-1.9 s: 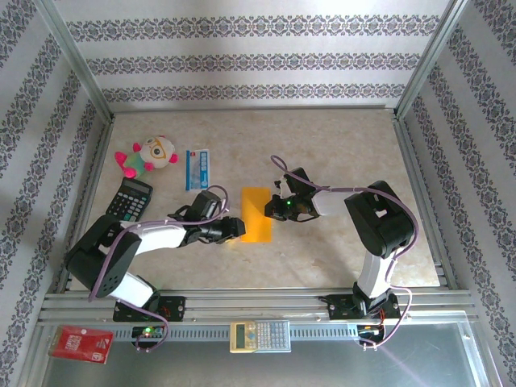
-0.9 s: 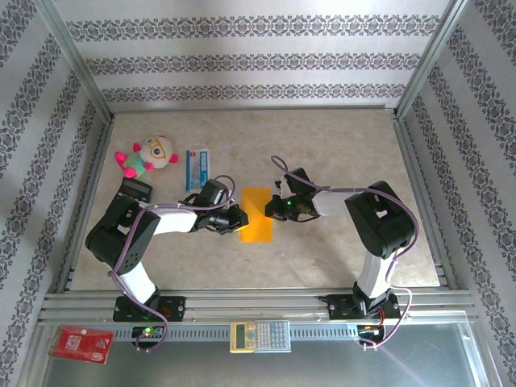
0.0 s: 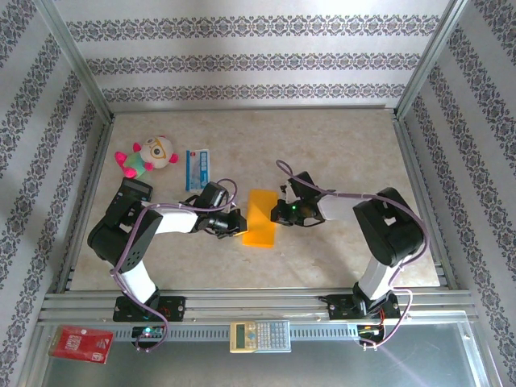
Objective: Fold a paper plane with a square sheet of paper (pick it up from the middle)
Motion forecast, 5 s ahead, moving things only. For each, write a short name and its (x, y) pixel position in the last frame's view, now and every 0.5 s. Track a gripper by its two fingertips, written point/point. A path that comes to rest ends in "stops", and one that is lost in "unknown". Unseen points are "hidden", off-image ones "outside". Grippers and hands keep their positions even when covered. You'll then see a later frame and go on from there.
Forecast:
robot's left gripper: (247, 231)/(248, 230) (250, 238)/(250, 237) (250, 238)/(250, 238) (249, 238)/(250, 238) (249, 238)/(250, 238) (249, 238)/(250, 238) (249, 238)/(250, 238) (249, 238)/(250, 238) (249, 238)/(250, 238) (253, 222)/(255, 221) (255, 223)/(255, 222)
robot's right gripper: (272, 220)/(272, 220) (258, 216)/(258, 216) (249, 221)/(249, 221) (249, 220)/(249, 220) (250, 212)/(250, 212) (252, 203)/(252, 203) (264, 187)/(264, 187) (254, 200)/(254, 200) (253, 207)/(253, 207) stops

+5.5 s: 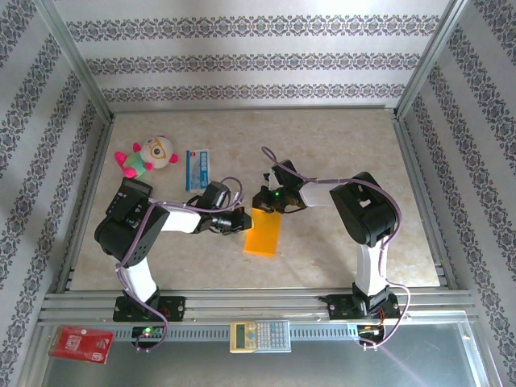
robot's left gripper: (253, 227)/(253, 227) (252, 240)/(252, 240) (250, 249)/(251, 249) (245, 253)/(248, 253) (241, 228)/(246, 226) (256, 219)/(256, 219) stops
robot's right gripper: (253, 207)/(254, 207) (254, 207)/(254, 207) (254, 207)/(254, 207) (253, 206)/(253, 206) (252, 200)/(255, 200) (279, 219)/(286, 220) (267, 238)/(275, 238) (269, 242)/(277, 243) (267, 241)/(276, 242) (265, 240)/(275, 241) (264, 238)/(273, 239)

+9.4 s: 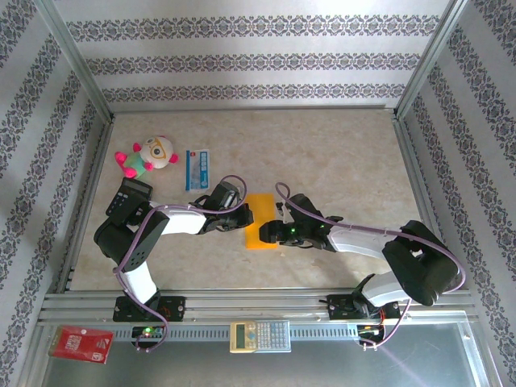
robot's right gripper: (260, 236)/(272, 238) (265, 241)/(278, 243) (264, 242)/(277, 244) (264, 242)/(276, 244) (261, 239)/(273, 241) (260, 238)/(272, 239) (256, 232)/(268, 234) (257, 225)/(269, 227) (259, 218)/(269, 221) (265, 216)/(269, 218) (265, 215)/(267, 216)

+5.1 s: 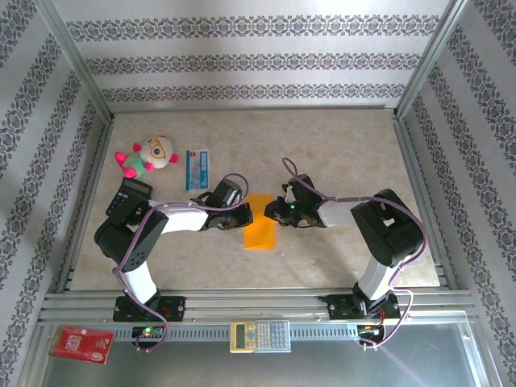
robot's left gripper: (250, 220)/(251, 220) (250, 220)/(251, 220) (248, 219)/(255, 218) (257, 232)/(272, 244) (264, 235)/(272, 243) (269, 241)/(270, 242) (269, 243)/(269, 244) (265, 238)/(266, 238) (259, 234)/(260, 234) stops

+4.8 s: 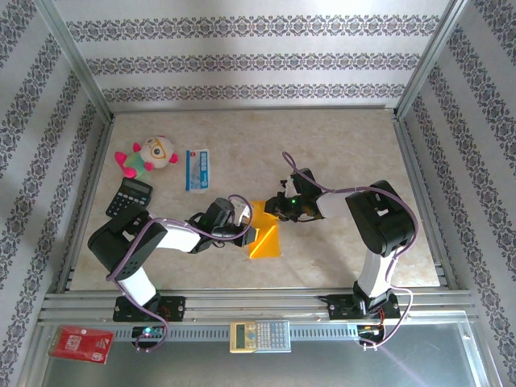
robot's right gripper: (264, 212)/(267, 214) (264, 212)/(267, 214) (264, 212)/(267, 214) (264, 212)/(267, 214) (263, 211)/(266, 214) (263, 211)/(266, 213) (262, 210)/(266, 213) (269, 206)/(273, 209) (261, 239)/(262, 239) (251, 245)/(252, 245) (251, 248)/(252, 248)

